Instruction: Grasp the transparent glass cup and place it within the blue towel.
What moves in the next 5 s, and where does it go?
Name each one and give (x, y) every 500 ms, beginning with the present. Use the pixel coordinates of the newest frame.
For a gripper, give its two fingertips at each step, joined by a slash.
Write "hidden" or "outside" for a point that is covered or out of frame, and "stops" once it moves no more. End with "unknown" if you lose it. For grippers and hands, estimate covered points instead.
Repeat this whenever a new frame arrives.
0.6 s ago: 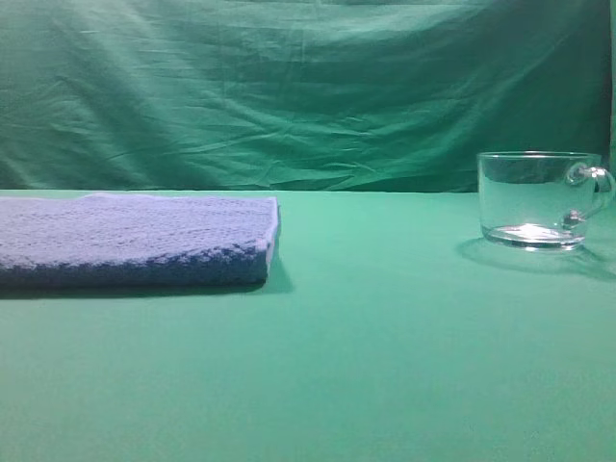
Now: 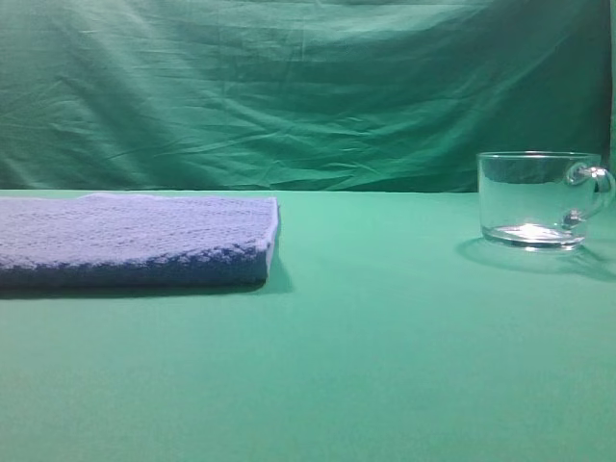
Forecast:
transparent glass cup: (540, 200) (540, 200) (540, 200) (540, 200) (540, 200) (540, 200) (540, 200) (540, 200) (535, 197) (442, 187) (273, 170)
black robot gripper: outside outside outside outside outside outside (589, 123)/(614, 117) (573, 161)/(613, 152) (565, 200)/(603, 192) (483, 193)/(506, 189) (311, 177)/(334, 174)

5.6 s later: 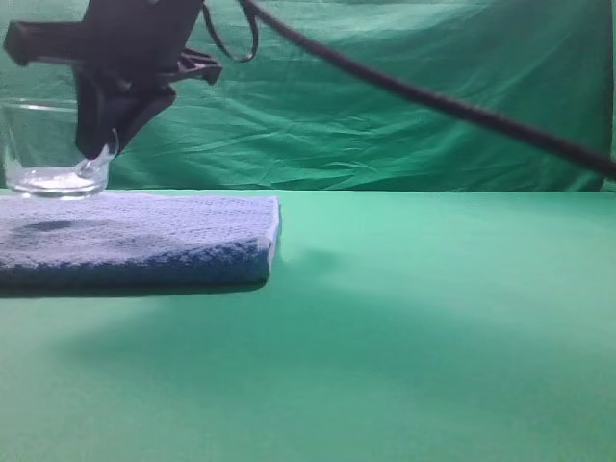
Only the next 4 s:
transparent glass cup: (57, 148) (46, 184) stops
black robot gripper: (90, 157)/(114, 154) (63, 183)/(113, 174) outside outside outside outside outside outside outside

